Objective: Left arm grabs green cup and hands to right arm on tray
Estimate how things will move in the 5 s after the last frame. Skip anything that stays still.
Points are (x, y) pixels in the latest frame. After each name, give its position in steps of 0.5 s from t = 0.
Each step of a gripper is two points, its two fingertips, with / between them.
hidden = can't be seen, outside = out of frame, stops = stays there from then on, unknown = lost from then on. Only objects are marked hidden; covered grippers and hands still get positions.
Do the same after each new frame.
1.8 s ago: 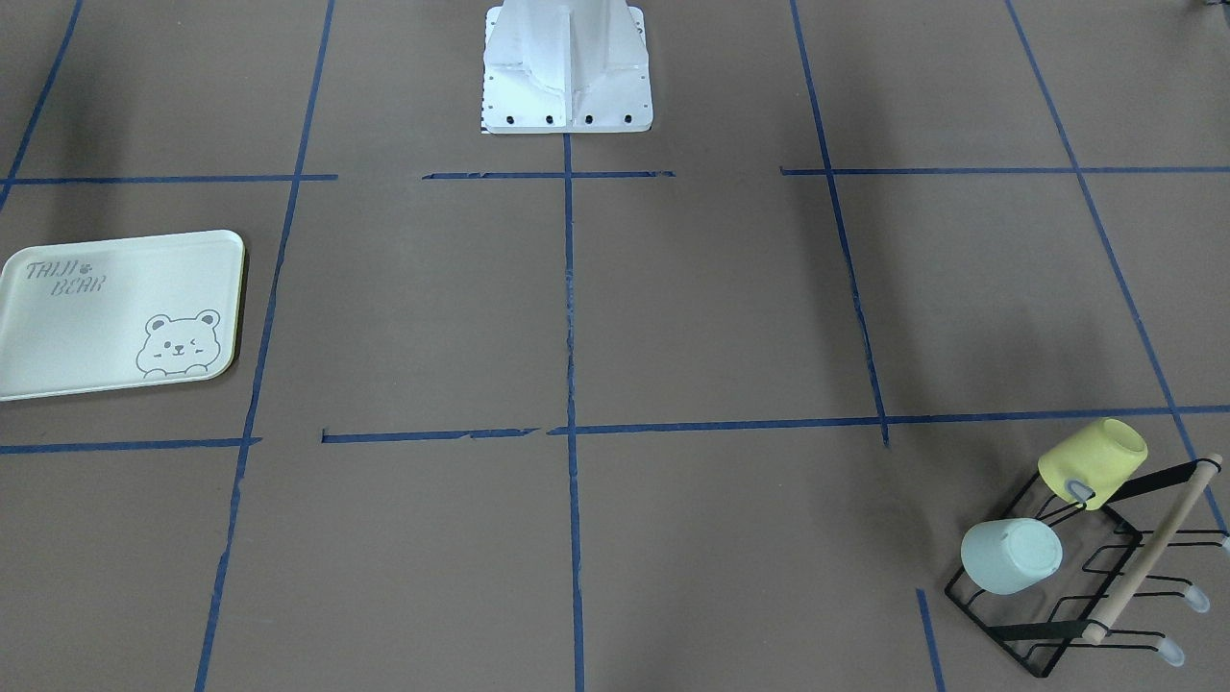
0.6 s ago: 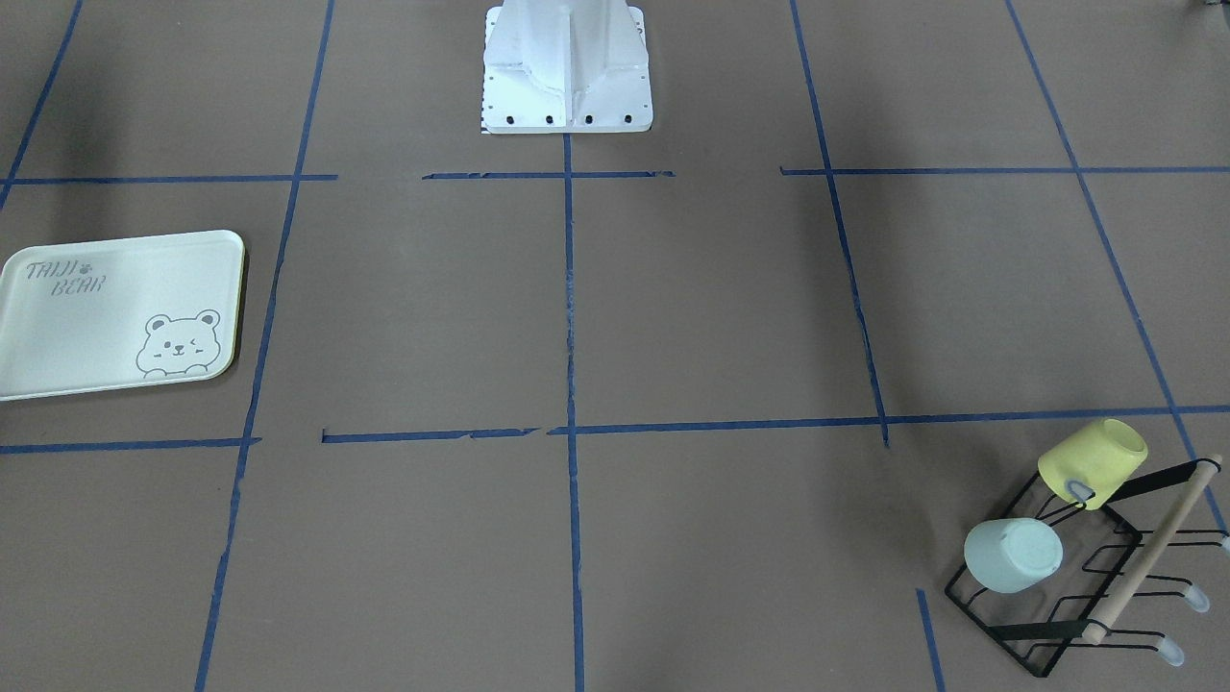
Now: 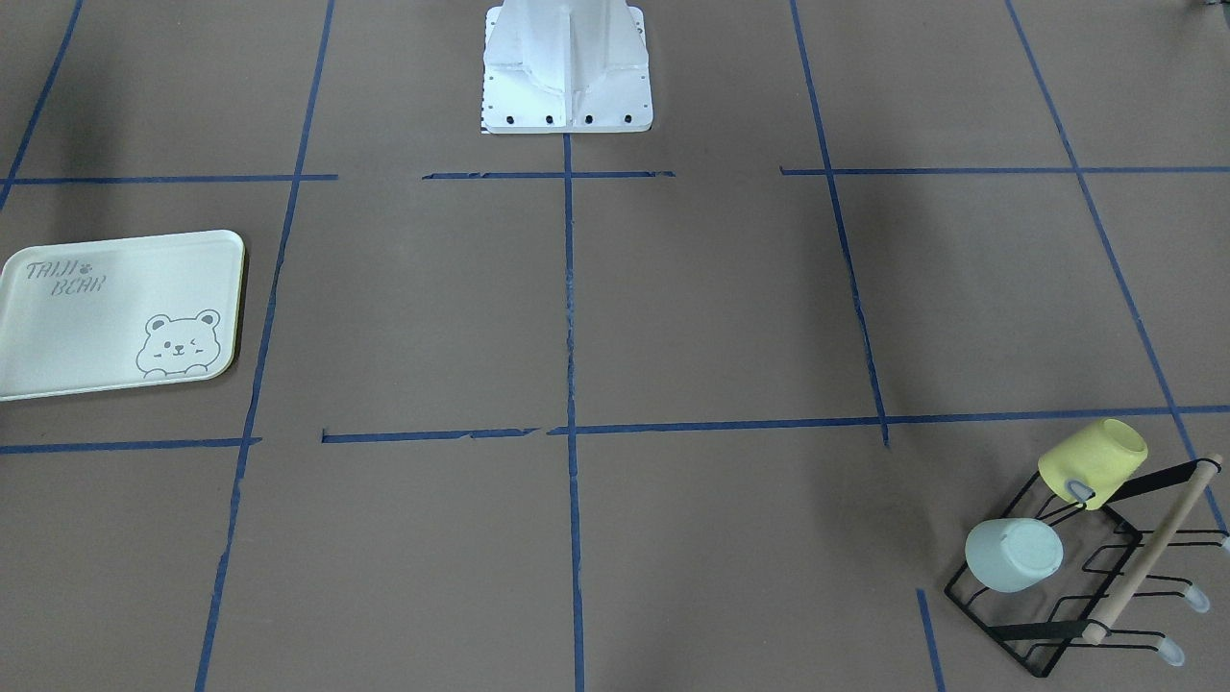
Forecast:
pale green cup: (1011, 556) (1011, 556) (1011, 556) (1011, 556) (1011, 556) (1012, 558) (1018, 538) (1031, 480) (1044, 421) (982, 372) (869, 329)
robot's left gripper: outside outside/(1175, 341) (1129, 450)/(1040, 444) (1120, 545)/(1027, 543) (1077, 558)/(988, 557) (1062, 552)/(976, 552) (1050, 556)/(989, 556) (1088, 519)/(1022, 518) (1116, 403)/(1046, 404) (1025, 364)/(972, 363) (905, 323)/(866, 320)
robot's right gripper: outside outside outside outside outside outside outside outside outside outside (89, 198)/(20, 222)

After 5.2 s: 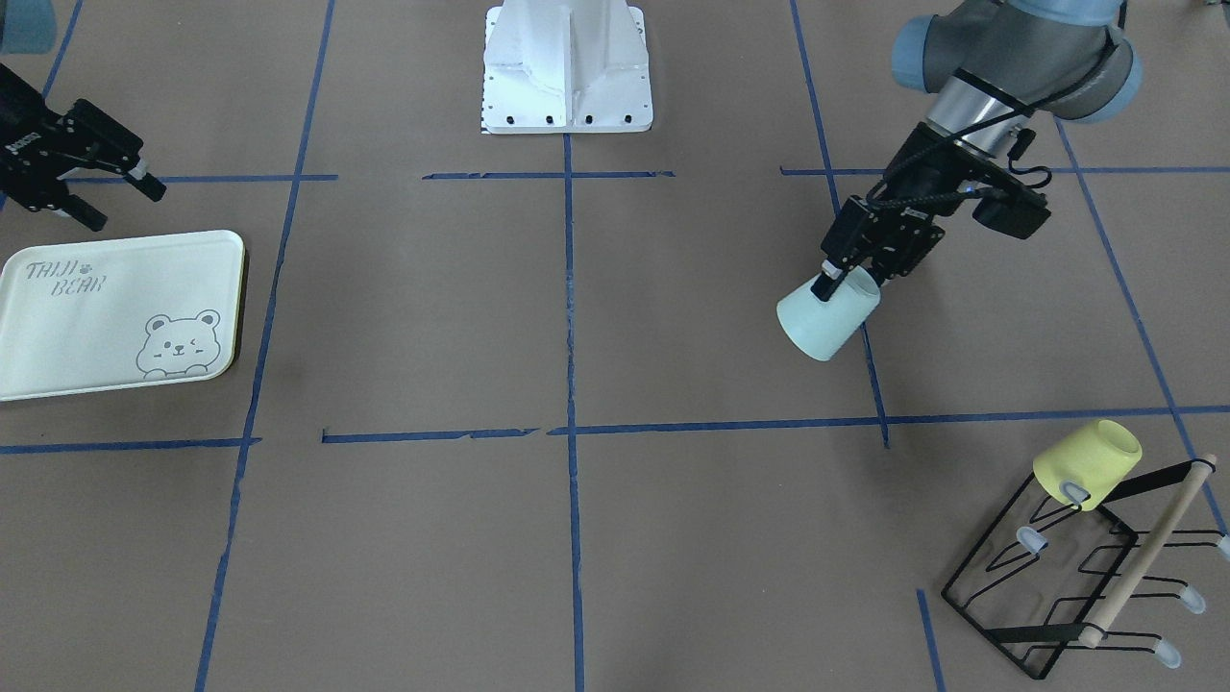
pale green cup: (828, 313) (725, 229) (664, 156) (617, 97) (606, 92) (596, 87) stops
robot's left gripper: (854, 303)/(821, 297) (739, 224)/(723, 210) (675, 144)/(668, 119) (625, 104)/(621, 74) (605, 96)/(601, 66) (601, 92)/(596, 63) stops
robot's right gripper: (148, 186)/(88, 215) (305, 132)/(272, 176) (385, 84)/(379, 145) (474, 30)/(481, 100) (521, 15)/(527, 86) (547, 8)/(552, 81) (562, 10)/(565, 83) (573, 30)/(572, 86) (576, 45)/(574, 83) (578, 46)/(576, 82) (581, 57)/(580, 64)

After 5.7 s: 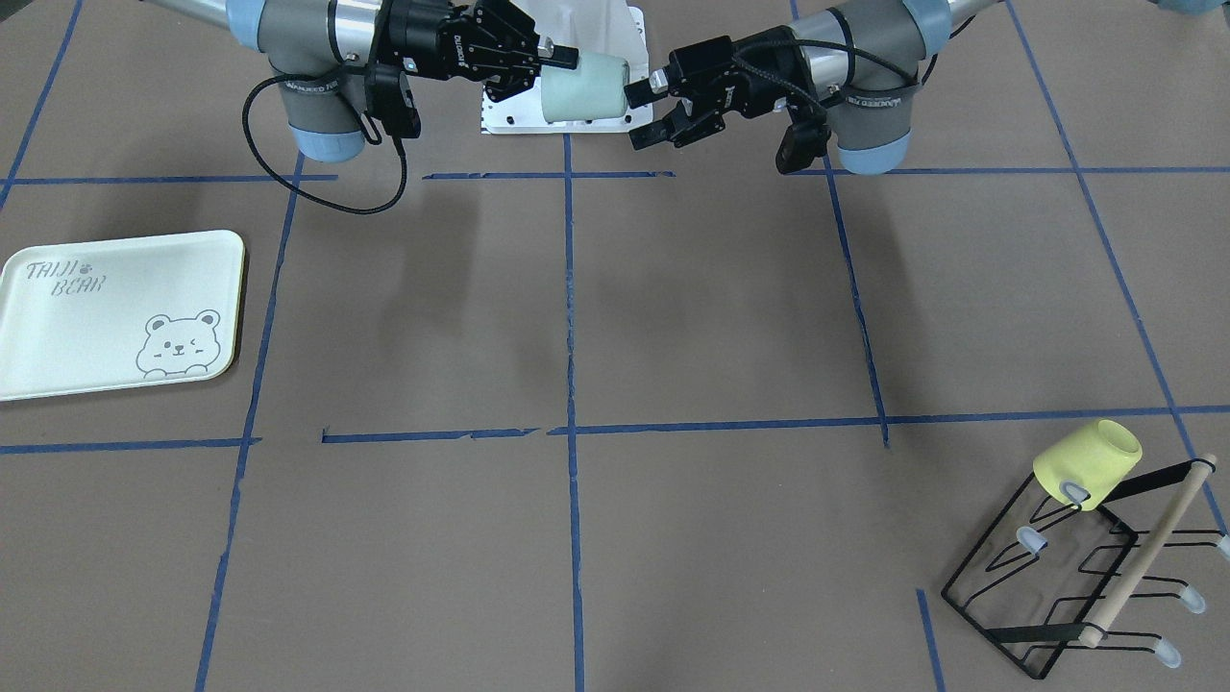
pale green cup: (586, 86) (579, 126) (481, 168) (371, 209) (257, 249) (111, 260) (33, 275) (58, 296) (70, 303) (77, 304) (83, 306)
robot's left gripper: (630, 140)/(627, 98) (686, 245)/(674, 217) (785, 322)/(740, 316) (899, 272)/(825, 276) (1055, 251)/(972, 249) outside/(1184, 192) outside outside stops
robot's right gripper: (582, 55)/(582, 58) (579, 88)/(578, 91) (517, 222)/(515, 223) (407, 261)/(404, 261) (249, 228)/(245, 229) (70, 227)/(66, 228) (22, 251)/(18, 252) (76, 283)/(72, 283) (102, 292)/(99, 292) (133, 279)/(84, 287) (101, 231)/(14, 242)

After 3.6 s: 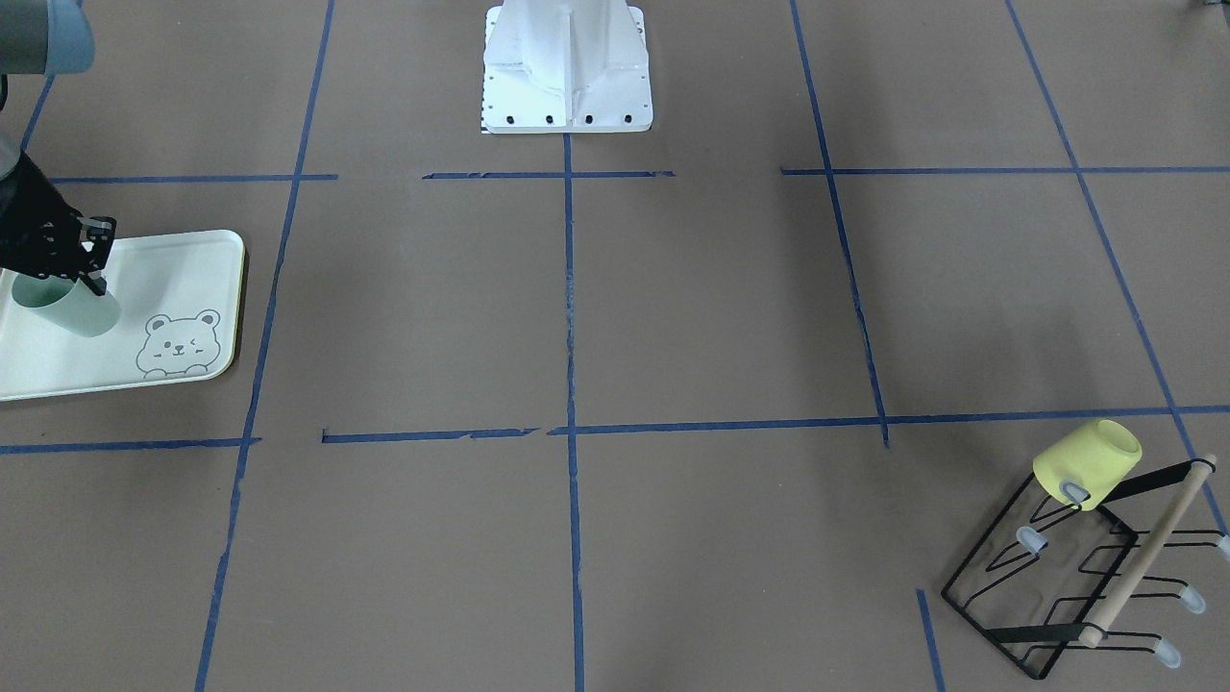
robot's right gripper: (91, 284)/(87, 285) (105, 293)/(100, 293) (137, 265)/(71, 275) (69, 222)/outside outside outside stops

